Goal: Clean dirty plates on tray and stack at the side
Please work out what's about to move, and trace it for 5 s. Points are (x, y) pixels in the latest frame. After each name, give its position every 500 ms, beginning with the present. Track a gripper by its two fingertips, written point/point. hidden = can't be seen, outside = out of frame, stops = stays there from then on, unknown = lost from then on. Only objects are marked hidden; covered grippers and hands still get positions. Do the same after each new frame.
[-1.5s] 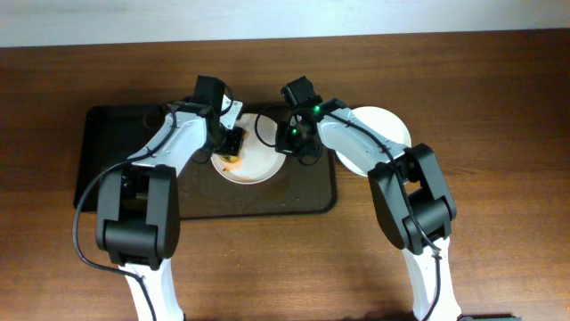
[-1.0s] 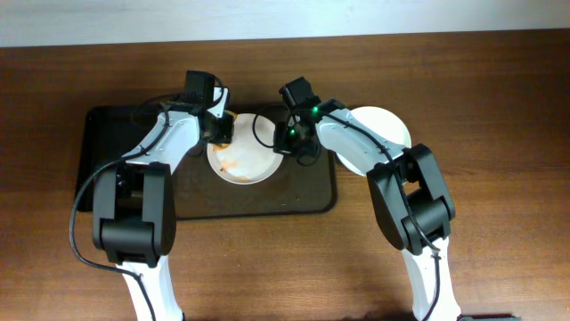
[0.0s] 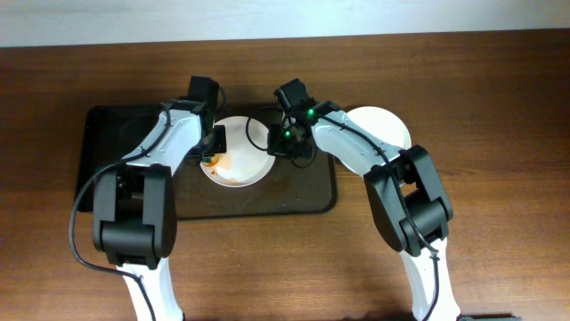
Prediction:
white plate with orange stains: (238, 152) (238, 154) (239, 157) (240, 158) (255, 155) (312, 142) (316, 117) (304, 104) (280, 131) (255, 153) (243, 151)
green and yellow sponge: (212, 153) (213, 154) (215, 154) (215, 148) (215, 122) (218, 127) (219, 127) (219, 126) (215, 125) (216, 131) (221, 140)
robot's left gripper: (206, 148)/(206, 148) (227, 121)/(227, 121) (246, 157)/(246, 157) (215, 159)/(215, 159) (204, 120)/(204, 120) (220, 128)/(220, 128) (220, 128)/(220, 128) (219, 128)/(219, 128) (215, 124)/(215, 124) (210, 128)/(210, 128) (227, 145)/(227, 145)
robot's right gripper: (274, 151)/(274, 151) (278, 152)/(278, 152) (277, 152)/(277, 152) (276, 153)/(276, 153) (277, 163)/(277, 163) (384, 144)/(384, 144) (354, 128)/(354, 128) (334, 117)/(334, 117) (325, 139)/(326, 139) (291, 160)/(292, 160) (279, 150)/(279, 150)

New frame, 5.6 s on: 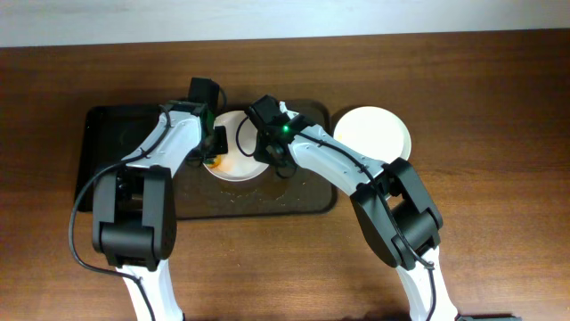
white plate with orange stains: (239, 146) (249, 142) (276, 150) (287, 155) (287, 155) (287, 155) (287, 155) (280, 153) (289, 138) (298, 122) (301, 126)
green and yellow sponge: (214, 154) (211, 131) (204, 126) stops
robot's left gripper: (207, 150)/(207, 150) (197, 102)/(197, 102) (197, 118)/(197, 118) (198, 114)/(198, 114) (196, 114)/(196, 114) (196, 115)/(196, 115) (196, 115)/(196, 115) (196, 115)/(196, 115) (196, 115)/(196, 115) (196, 115)/(196, 115) (195, 111)/(195, 111)
robot's right gripper: (273, 154)/(274, 154) (273, 154)/(273, 154) (307, 129)/(307, 129) (331, 126)/(341, 127) (303, 151)/(322, 154) (306, 156)/(318, 158) (310, 152)/(328, 155) (303, 158)/(316, 161) (299, 162)/(299, 162) (319, 124)/(319, 124) (330, 129)/(330, 129)

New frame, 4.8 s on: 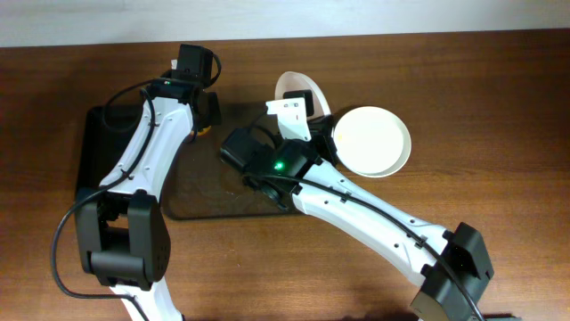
white plate with orange stains: (304, 112) (297, 145) (338, 134) (372, 141) stops
green and yellow sponge: (202, 124) (202, 120) (202, 120) (191, 126) (164, 140) (137, 153) stops
robot's left gripper: (196, 115)/(196, 115) (195, 111)/(195, 111) (195, 111)/(195, 111) (195, 112)/(195, 112) (115, 144)/(115, 144) (101, 148)/(138, 123) (113, 128)/(152, 104) stops
robot's right gripper: (330, 120)/(330, 120) (332, 145)/(332, 145) (406, 128)/(406, 128) (386, 153)/(406, 162) (338, 127)/(362, 129) (343, 131)/(367, 132) (424, 142)/(482, 148) (425, 125)/(481, 131) (408, 188)/(454, 188) (400, 193)/(443, 192) (400, 193)/(443, 192)

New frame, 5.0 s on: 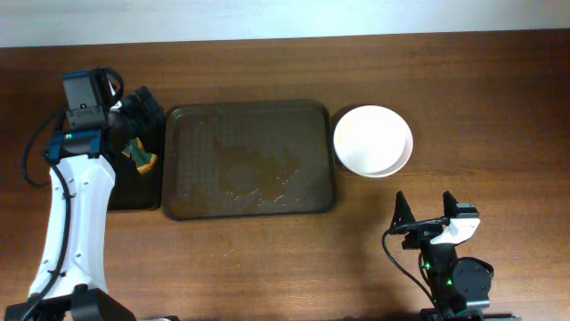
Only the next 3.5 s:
robot's left gripper: (114, 128)/(153, 104) (114, 139)/(152, 115) (123, 198)/(174, 196) (127, 208)/(177, 207) stops

